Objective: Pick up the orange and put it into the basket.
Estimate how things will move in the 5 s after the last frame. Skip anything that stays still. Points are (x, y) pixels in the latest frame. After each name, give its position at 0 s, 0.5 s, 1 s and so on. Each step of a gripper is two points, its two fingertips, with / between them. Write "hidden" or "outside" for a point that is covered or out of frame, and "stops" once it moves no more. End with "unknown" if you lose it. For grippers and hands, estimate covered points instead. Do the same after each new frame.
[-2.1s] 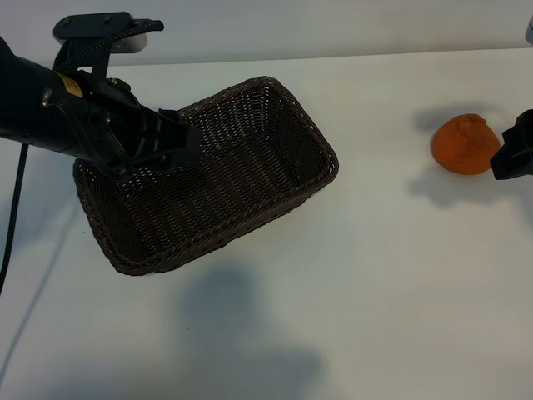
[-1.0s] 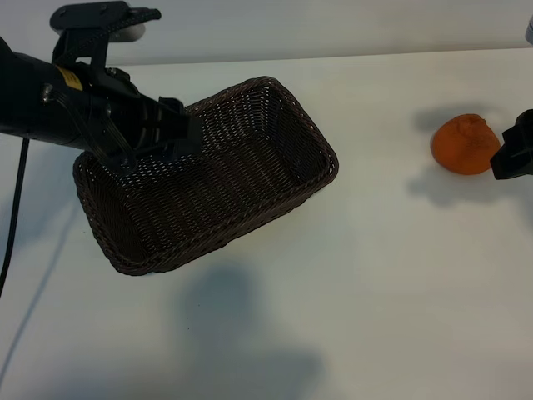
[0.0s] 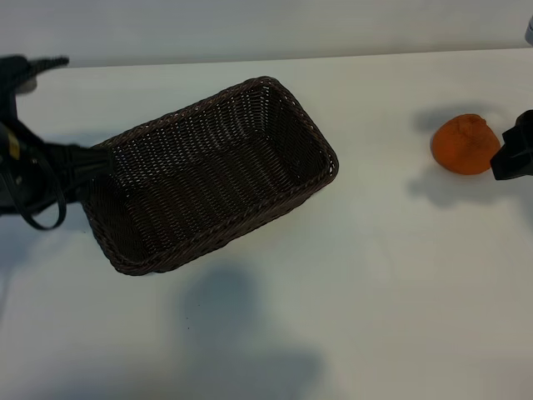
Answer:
dark brown wicker basket: (207, 176) (207, 176) (207, 176) (207, 176) (207, 176) (207, 176) (208, 176) (216, 181) (228, 187) (237, 203) (237, 179)
robot's left gripper: (29, 199)/(82, 189) (51, 214)/(99, 198) (53, 231)/(98, 211) (65, 218)/(105, 195) (90, 229)/(127, 207) (100, 235)/(136, 213) (106, 246)/(143, 225) (121, 236)/(142, 223) (124, 232)/(145, 220) (132, 212)/(152, 199) (133, 182)/(151, 168)

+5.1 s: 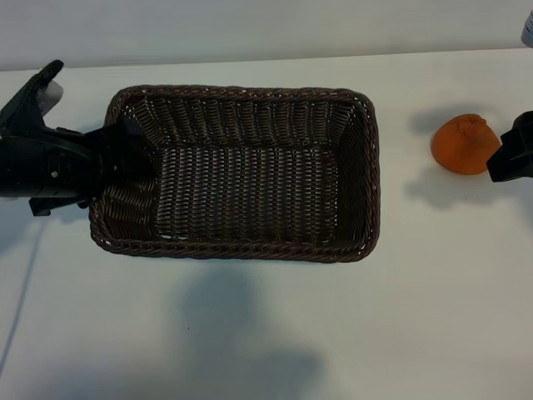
dark brown wicker basket: (237, 173) (262, 147) (296, 135) (307, 132) (302, 158) (302, 164) (304, 171) stops
robot's left gripper: (134, 178)/(151, 164) (149, 126)/(165, 112) (206, 139)/(223, 126) (213, 144)/(229, 130) (209, 164)/(225, 151) (208, 171)/(225, 158) (204, 185)/(237, 160) (197, 171)/(231, 147) (184, 153)/(219, 131) (157, 169)/(196, 150) (99, 126)/(146, 118)

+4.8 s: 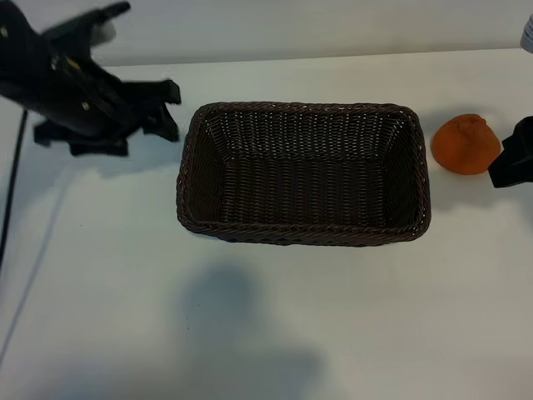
robot's left gripper: (135, 147)/(177, 134) (11, 110)/(64, 102) outside outside outside outside outside outside outside stops
robot's right gripper: (499, 177)/outside (499, 178)/outside (500, 178)/outside (500, 177)/outside (499, 176)/outside (499, 175)/outside (499, 174)/outside (499, 173)/outside (494, 117)/outside (486, 103)/(531, 98) (459, 128)/(500, 123)

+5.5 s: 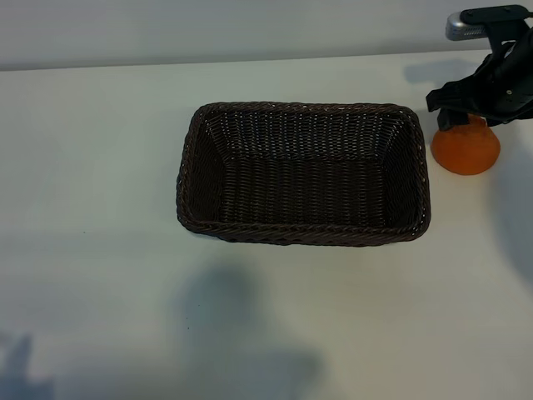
orange: (466, 145) (466, 145) (470, 144) (493, 104) (484, 108) (367, 141) (326, 168) (326, 183) stops
robot's right gripper: (445, 125)/(484, 121) (452, 128)/(484, 123) (474, 128)/(481, 127) (508, 75)/(515, 74) (494, 83)/(501, 82) (350, 121)/(356, 117) (321, 147)/(327, 144) (318, 169)/(323, 166) (303, 175)/(340, 155) (310, 125)/(353, 104) (466, 29)/(517, 17)

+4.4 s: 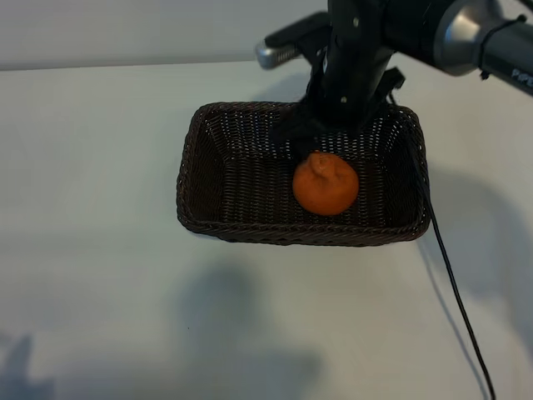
robot's right gripper: (302, 153)/(344, 132) (411, 48)/(460, 32) outside outside outside outside outside outside outside outside outside

